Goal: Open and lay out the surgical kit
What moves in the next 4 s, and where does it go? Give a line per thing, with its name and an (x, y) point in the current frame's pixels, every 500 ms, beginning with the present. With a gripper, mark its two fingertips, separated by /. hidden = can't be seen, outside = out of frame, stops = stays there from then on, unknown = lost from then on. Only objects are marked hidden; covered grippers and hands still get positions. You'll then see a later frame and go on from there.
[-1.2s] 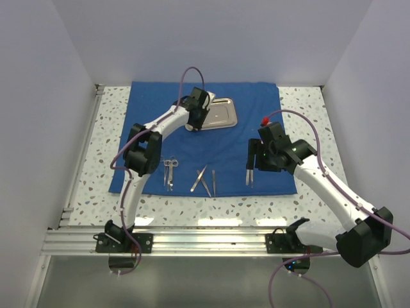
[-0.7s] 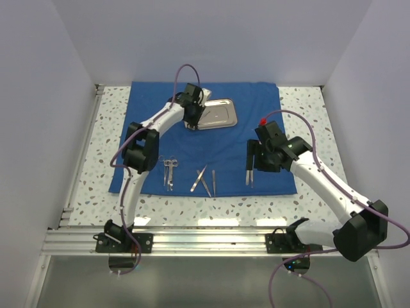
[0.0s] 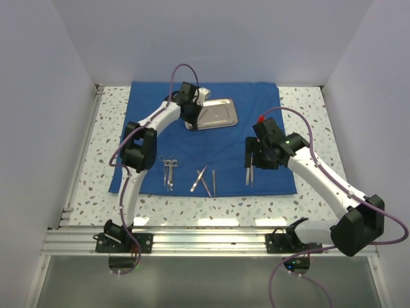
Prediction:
slim steel scalpel handle: (203, 118) (203, 118) (203, 118) (220, 132) hidden (244, 172) stops
robot's left gripper: (195, 124)/(196, 125) (197, 124)/(197, 124) (199, 122)/(200, 122) (215, 130)/(216, 130) (238, 169)/(239, 169) (242, 177)/(246, 177) (238, 154)/(259, 155) (150, 143)/(177, 146) (124, 148)/(152, 150)
robot's right gripper: (246, 166)/(262, 167) (246, 165)/(262, 167) (248, 165)/(264, 167) (255, 164)/(272, 166) (276, 166)/(295, 170) (288, 178)/(308, 184) (280, 177)/(302, 182) (272, 171)/(294, 173) (272, 169)/(295, 171)

